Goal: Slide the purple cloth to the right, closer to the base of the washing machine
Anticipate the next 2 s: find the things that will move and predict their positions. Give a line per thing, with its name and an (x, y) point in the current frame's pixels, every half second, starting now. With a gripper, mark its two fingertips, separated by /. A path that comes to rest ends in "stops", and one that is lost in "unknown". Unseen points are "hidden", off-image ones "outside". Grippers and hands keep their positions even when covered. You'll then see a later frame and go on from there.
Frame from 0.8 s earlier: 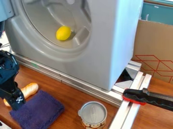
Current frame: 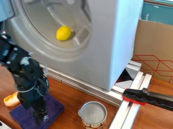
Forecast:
purple cloth: (37, 111) (36, 112) (39, 108) (50, 97) (53, 96)
black robot gripper: (38, 123)/(27, 109) (38, 126)/(27, 112) (44, 121)/(32, 109) (55, 109)/(43, 98) (54, 103)/(42, 93)

